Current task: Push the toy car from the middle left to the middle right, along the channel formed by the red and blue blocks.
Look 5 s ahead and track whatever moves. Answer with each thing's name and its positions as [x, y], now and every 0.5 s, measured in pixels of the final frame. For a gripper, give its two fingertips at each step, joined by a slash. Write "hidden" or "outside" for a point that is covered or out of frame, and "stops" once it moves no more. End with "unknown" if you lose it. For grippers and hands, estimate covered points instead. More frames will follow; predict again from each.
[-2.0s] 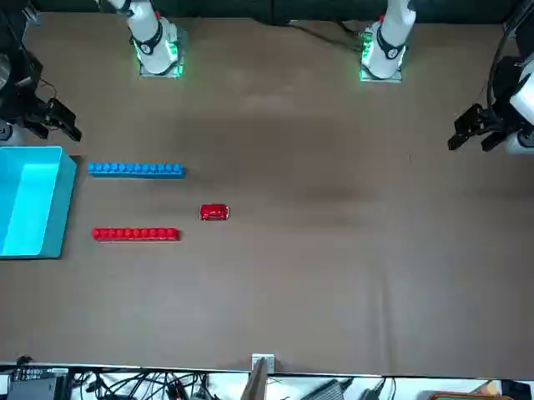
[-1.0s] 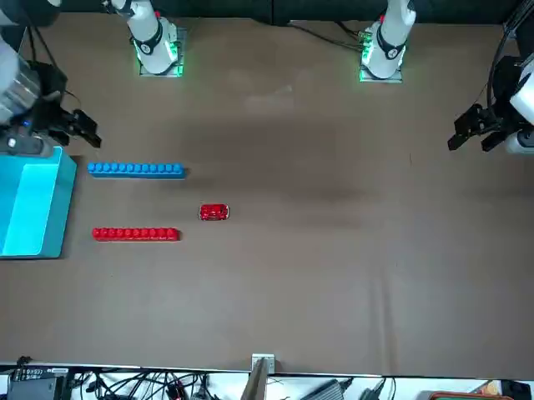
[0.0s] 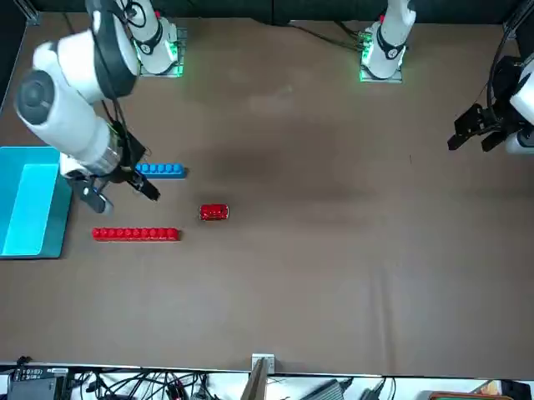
left gripper: [158, 198]/[136, 188] [176, 212]/[162, 198] [184, 219]/[174, 202] [188, 225]/[182, 205] [189, 228]/[186, 207] [198, 229]/[197, 206] [203, 230]/[203, 206] [204, 229]/[204, 207] [205, 226]/[205, 209] stops

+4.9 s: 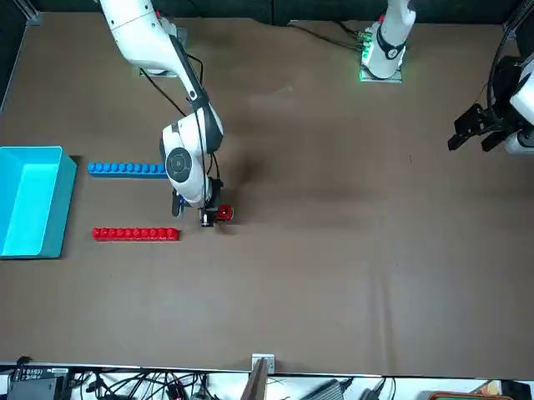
red toy car: [219, 213] [223, 214] [226, 214] [231, 214] [236, 215] [240, 215] [243, 213] [245, 212] [236, 212] [186, 211] [120, 214]
left gripper: [208, 225]/[209, 211] [211, 226]/[212, 212] [214, 226]/[215, 212] [219, 226]/[220, 212] [224, 226]/[225, 212] [229, 226]/[230, 212] [233, 225]/[235, 211] [238, 225]/[240, 210] [243, 227]/[245, 207] [243, 231]/[245, 208] [238, 237]/[239, 213]

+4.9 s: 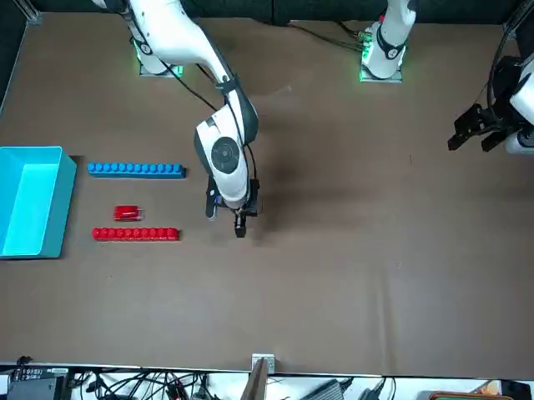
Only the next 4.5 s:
red toy car: [128, 213] [84, 217] stops
left gripper: [240, 237]/[242, 212] [226, 240]/[224, 215] [190, 238]/[182, 216] [166, 219]/[151, 202] [144, 198]/[123, 184] [129, 177]/[101, 168] [114, 161]/[83, 155] [100, 151]/[68, 147] [95, 140]/[62, 137] [92, 128]/[57, 127]

